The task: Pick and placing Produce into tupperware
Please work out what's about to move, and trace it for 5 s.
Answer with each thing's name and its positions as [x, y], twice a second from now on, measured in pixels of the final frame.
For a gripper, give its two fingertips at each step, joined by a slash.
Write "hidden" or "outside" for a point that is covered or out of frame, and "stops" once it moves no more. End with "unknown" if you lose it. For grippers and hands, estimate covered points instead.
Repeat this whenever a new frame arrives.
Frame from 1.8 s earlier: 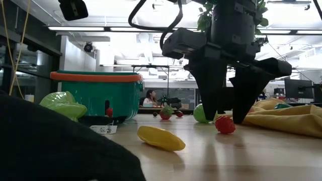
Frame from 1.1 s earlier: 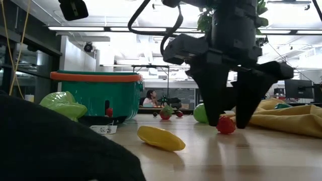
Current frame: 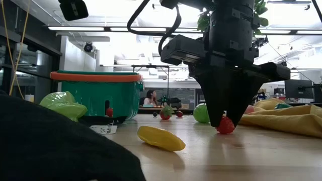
red toy raspberry: [225, 126] [192, 95] [157, 63] [125, 37] [116, 42] [120, 52] [117, 63] [115, 73] [92, 113] [90, 113] [89, 113]
robot's left gripper: outside outside outside outside outside outside [76, 2]/outside [76, 2]/outside [76, 2]/outside outside outside
robot's right gripper: [220, 127]/[231, 128] [197, 110]/[209, 113] [143, 48]/[154, 56] [118, 34]/[127, 43] [113, 41]/[120, 48] [116, 47]/[122, 53] [113, 67]/[119, 71] [111, 72]/[117, 77] [111, 68]/[119, 74] [148, 49]/[155, 53] [180, 46]/[186, 49]

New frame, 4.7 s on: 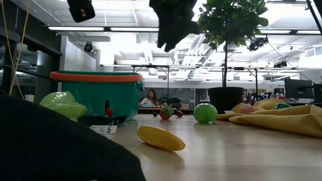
robot's right gripper: [161, 48]/[167, 52] [190, 38]/[196, 40] [235, 22]/[240, 26] outside outside outside [316, 17]/[311, 25] [306, 5]/[300, 15] [304, 6]/[298, 15] stops

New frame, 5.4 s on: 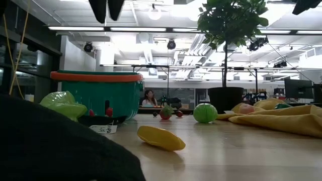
robot's left gripper: outside [85, 7]/[105, 6] [66, 25]/[96, 26] [35, 53]/[72, 58] [30, 55]/[89, 62] [43, 61]/[94, 67] [29, 79]/[81, 88] [29, 90]/[82, 98] [34, 91]/[80, 97] stops

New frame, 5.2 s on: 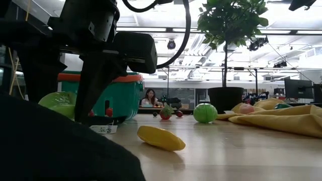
green toy starfruit: [61, 107] [61, 107] [61, 107] [61, 107] [63, 105] [83, 74] [110, 28] [129, 14] [142, 24] [141, 23] [124, 25]
robot's left gripper: [37, 91]/[77, 97] [36, 91]/[78, 97] [36, 91]/[78, 97] [37, 91]/[77, 97] [38, 90]/[78, 96] [71, 57]/[110, 56] outside [121, 5]/outside [134, 17]/[151, 7] [137, 17]/[148, 6] [120, 18]/[126, 5]
robot's right gripper: outside/[292, 9] outside/[292, 8] outside/[292, 8] outside/[292, 8] outside/[292, 8] outside/[292, 8] outside/[291, 8] outside/[291, 7] outside/[292, 6] outside/[293, 6] outside

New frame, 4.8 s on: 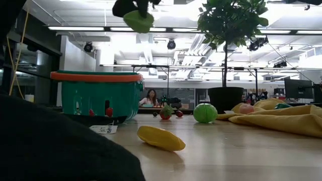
green toy starfruit: [138, 22] [102, 30] [95, 44] [96, 59] [98, 74] [100, 89] [101, 99] [101, 99] [103, 105] stops
robot's left gripper: [133, 16]/[141, 3] [98, 23]/[100, 12] [94, 37]/[91, 28] [102, 56]/[96, 49] [107, 72]/[101, 68] [108, 82]/[104, 80] [113, 82]/[108, 79] [113, 82]/[108, 79] [113, 82]/[107, 78] [113, 82]/[106, 78] [118, 62]/[113, 57]
robot's right gripper: outside/[287, 1] outside/[277, 2] [262, 2]/[265, 12] [254, 10]/[258, 18] [249, 17]/[254, 25] stops

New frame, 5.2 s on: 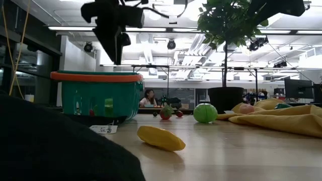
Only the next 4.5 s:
robot's left gripper: [118, 52]/[114, 48] [125, 25]/[123, 20] [121, 1]/outside outside outside outside outside outside outside outside
robot's right gripper: [247, 16]/[252, 24] [247, 16]/[252, 24] [247, 16]/[252, 24] [248, 16]/[253, 24] [245, 7]/[249, 17] outside/[254, 11] outside outside outside outside

